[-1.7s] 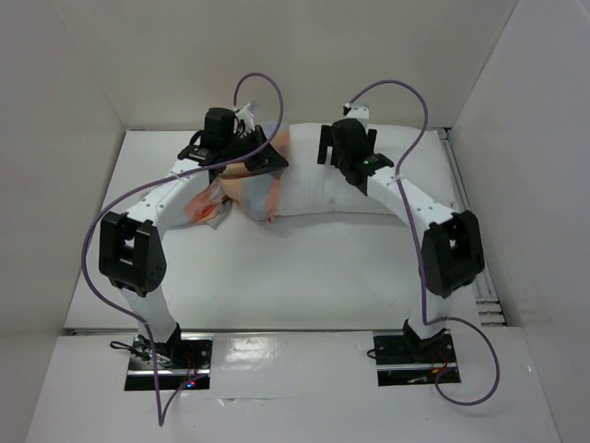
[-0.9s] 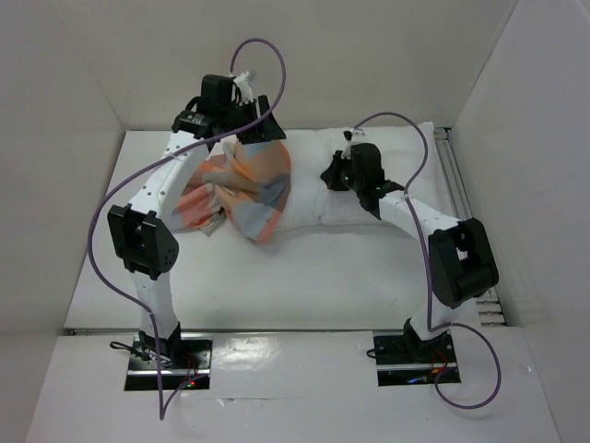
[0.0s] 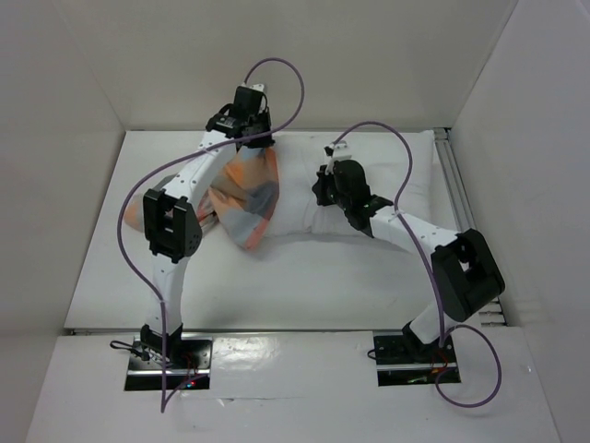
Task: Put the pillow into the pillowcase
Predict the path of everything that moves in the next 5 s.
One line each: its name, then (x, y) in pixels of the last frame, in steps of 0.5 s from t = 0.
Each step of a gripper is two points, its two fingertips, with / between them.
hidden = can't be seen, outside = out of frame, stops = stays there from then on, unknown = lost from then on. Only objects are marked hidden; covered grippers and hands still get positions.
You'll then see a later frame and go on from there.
white pillow: (339, 185) (339, 187) (339, 187) (339, 187) (339, 187) (337, 188) (335, 189) (343, 211) (348, 222) (348, 217) (348, 216)
orange and grey checked pillowcase: (223, 196) (225, 194) (225, 192) (222, 197) (221, 198) (215, 201) (216, 196) (232, 179) (249, 171) (250, 162) (248, 161)
robot's left gripper: (271, 143)/(271, 143) (278, 139)/(278, 139) (274, 132)/(284, 131) (276, 140)/(287, 140) (259, 141)/(282, 141) (265, 146)/(272, 146) (263, 139)/(263, 139) (325, 136)/(325, 136) (312, 138)/(327, 131) (224, 167)/(253, 164) (209, 233)/(234, 226)
robot's right gripper: (314, 189)/(314, 189) (313, 194)/(313, 194) (313, 197)/(313, 197) (313, 197)/(313, 197) (313, 197)/(313, 197) (311, 198)/(311, 198) (311, 199)/(311, 199) (307, 197)/(307, 197) (309, 194)/(309, 194) (315, 173)/(328, 172) (302, 177)/(324, 173)

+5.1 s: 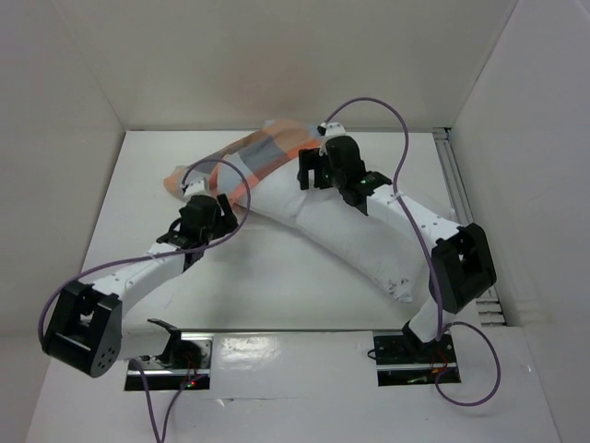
white pillow: (348, 216) (348, 216) (347, 214) (338, 205) (332, 199) (332, 196) (332, 193) (333, 167) (338, 156) (334, 179) (330, 197)
orange and grey checked pillowcase: (247, 161) (247, 161) (247, 158) (250, 148) (254, 137) (253, 137) (251, 137) (232, 138) (217, 167) (221, 195) (221, 208)
robot's left gripper: (211, 225)/(234, 218) (222, 201)/(223, 201) (228, 191)/(228, 191) (235, 171)/(236, 171) (219, 194)/(238, 186) (225, 168)/(239, 161) (235, 161)/(235, 161) (264, 135)/(264, 135) (278, 162)/(278, 162) (273, 180)/(287, 181) (254, 177)/(272, 176)
robot's right gripper: (298, 176)/(325, 171) (291, 195)/(321, 183) (281, 205)/(305, 189) (295, 158)/(295, 158) (296, 163)/(296, 163) (296, 163)/(296, 163) (296, 163)/(296, 163) (303, 126)/(303, 126) (293, 144)/(293, 144) (297, 168)/(297, 168) (297, 204)/(297, 204)

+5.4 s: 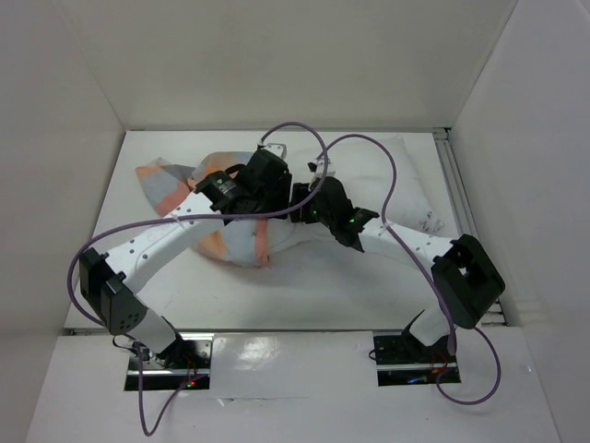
white pillow: (330, 197) (330, 198) (331, 198) (334, 192) (326, 177) (348, 198) (348, 194) (346, 193) (344, 192) (338, 186) (330, 182)
orange and grey checked pillowcase: (216, 205) (216, 207) (219, 208) (226, 206) (221, 166) (247, 171) (249, 166) (246, 164) (243, 162) (236, 161) (218, 194)
robot's left gripper: (262, 206)/(284, 209) (245, 211)/(267, 211) (253, 225)/(254, 225) (279, 216)/(279, 216) (310, 113)/(310, 113) (306, 187)/(320, 185) (233, 181)/(256, 180) (231, 245)/(253, 240) (243, 206)/(245, 205) (256, 184)/(256, 184) (292, 191)/(292, 191)
robot's right gripper: (288, 207)/(306, 205) (304, 204)/(335, 202) (326, 213)/(359, 213) (340, 209)/(341, 209) (327, 162)/(327, 162) (333, 198)/(333, 198) (334, 195)/(334, 195) (330, 191)/(330, 191) (330, 191)/(330, 191) (324, 176)/(324, 176) (321, 165)/(321, 165)

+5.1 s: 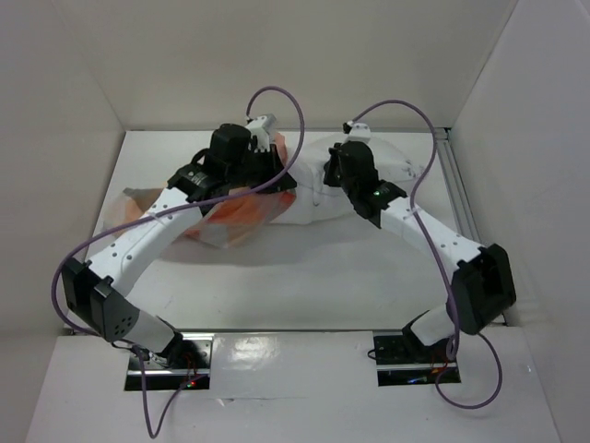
white pillow: (328, 181) (339, 187) (340, 190) (344, 178) (347, 152) (344, 149) (340, 146) (344, 169) (347, 189) (341, 183) (341, 180)
orange and grey checked pillowcase: (214, 202) (212, 188) (221, 197) (227, 200) (226, 194) (224, 190) (225, 187) (226, 196) (227, 205) stops
robot's left gripper: (294, 183)/(294, 183) (280, 154)/(280, 154) (291, 195)/(291, 195) (304, 170)/(304, 170) (280, 127)/(304, 126) (277, 120)/(299, 119) (288, 121)/(288, 121) (281, 126)/(281, 126) (286, 125)/(305, 127) (201, 134)/(230, 130) (163, 259)/(184, 236)
robot's right gripper: (326, 165)/(326, 165) (346, 149)/(346, 149) (344, 182)/(344, 182) (345, 154)/(345, 154) (333, 104)/(364, 110) (358, 136)/(391, 142) (365, 151)/(365, 151) (371, 164)/(371, 164) (367, 170)/(368, 170) (340, 143)/(372, 147) (294, 173)/(324, 167)

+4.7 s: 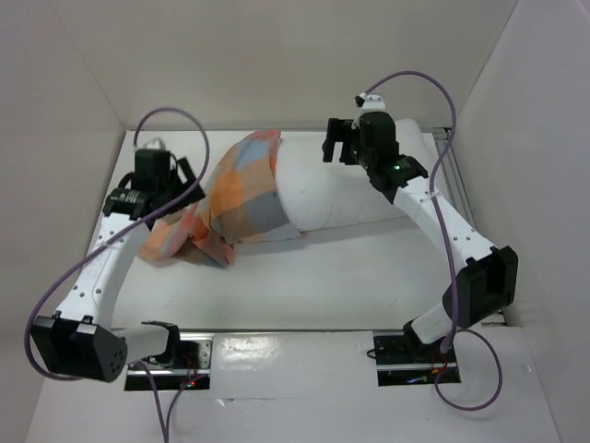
white pillow: (339, 181) (341, 180) (341, 180) (341, 179) (341, 179) (341, 179) (341, 179) (341, 179) (341, 179) (329, 183) (336, 204)
orange and grey checked pillowcase: (227, 204) (230, 204) (219, 198) (211, 195) (214, 199) (217, 203) (219, 206) (221, 208) (224, 209) (228, 204) (246, 178)
robot's left gripper: (174, 204)/(201, 191) (167, 252)/(185, 231) (148, 174)/(148, 174) (154, 140)/(164, 132) (245, 127)/(261, 125) (276, 165)/(288, 166) (266, 170)/(281, 172) (268, 174)/(269, 174) (293, 170)/(293, 170) (328, 161)/(328, 161) (325, 133)/(325, 133)
robot's right gripper: (323, 146)/(355, 146) (295, 181)/(324, 175) (298, 178)/(328, 172) (298, 177)/(328, 173) (318, 165)/(350, 163) (333, 185)/(364, 186) (332, 185)/(363, 187) (336, 185)/(367, 186) (355, 184)/(376, 187) (341, 178)/(341, 178) (319, 192)/(319, 192)

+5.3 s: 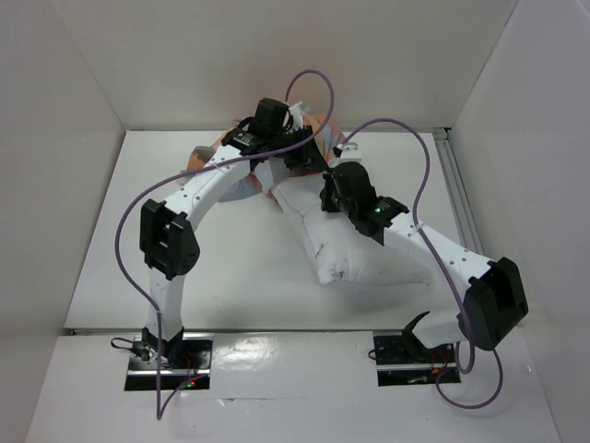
white pillow: (345, 220) (347, 207) (348, 205) (349, 201) (345, 190) (334, 181) (331, 190) (334, 209) (340, 212) (340, 200) (339, 192)
orange and grey checked pillowcase: (260, 159) (267, 153) (266, 152) (265, 151) (254, 159) (236, 187) (232, 226) (231, 269) (254, 276) (241, 190) (236, 153)
robot's left gripper: (322, 169)/(328, 167) (249, 180)/(270, 179) (259, 204)/(280, 205) (274, 181)/(274, 181) (290, 189)/(290, 189) (305, 206)/(305, 206) (308, 218)/(308, 218) (316, 226)/(316, 226) (327, 212)/(327, 212) (311, 142)/(311, 142) (299, 136)/(299, 136)
robot's right gripper: (324, 193)/(324, 193) (337, 185)/(337, 185) (337, 184)/(337, 184) (337, 183)/(337, 183) (336, 180)/(336, 180) (336, 174)/(336, 174) (333, 174)/(333, 174) (324, 182)/(324, 182) (334, 188)/(334, 188) (346, 187)/(346, 187) (341, 154)/(341, 154)

